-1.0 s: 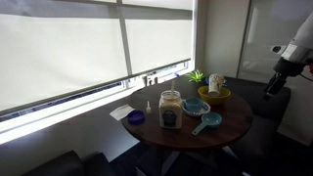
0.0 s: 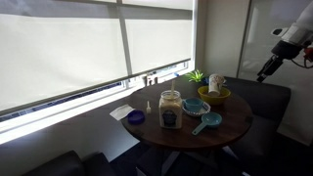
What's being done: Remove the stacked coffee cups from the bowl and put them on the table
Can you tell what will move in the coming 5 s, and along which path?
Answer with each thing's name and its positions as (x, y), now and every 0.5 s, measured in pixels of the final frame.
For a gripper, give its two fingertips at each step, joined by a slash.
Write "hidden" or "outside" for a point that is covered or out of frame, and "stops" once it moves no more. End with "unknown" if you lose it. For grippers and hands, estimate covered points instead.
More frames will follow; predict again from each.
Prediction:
stacked white coffee cups: (215, 85) (215, 85) (215, 85) (215, 85) (215, 85) (215, 85) (215, 85) (215, 85) (216, 85) (216, 76) (208, 62)
gripper: (259, 77)/(258, 82) (251, 67)/(252, 68) (243, 67)/(242, 67) (243, 67)/(246, 67) (231, 68)/(233, 67) (220, 67)/(219, 66) (220, 77)/(219, 74) (218, 81)/(218, 79) (218, 75)/(218, 75) (219, 72)/(219, 72) (214, 49)/(214, 49)

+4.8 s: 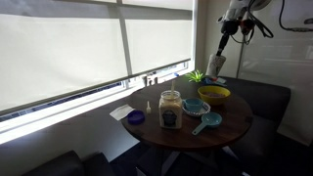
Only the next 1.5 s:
stacked white coffee cups: (215, 66) (199, 57) (199, 71) (203, 78)
gripper: (219, 57)/(219, 57) (202, 49)/(202, 49) (199, 66)/(199, 66) (203, 72)/(203, 72)

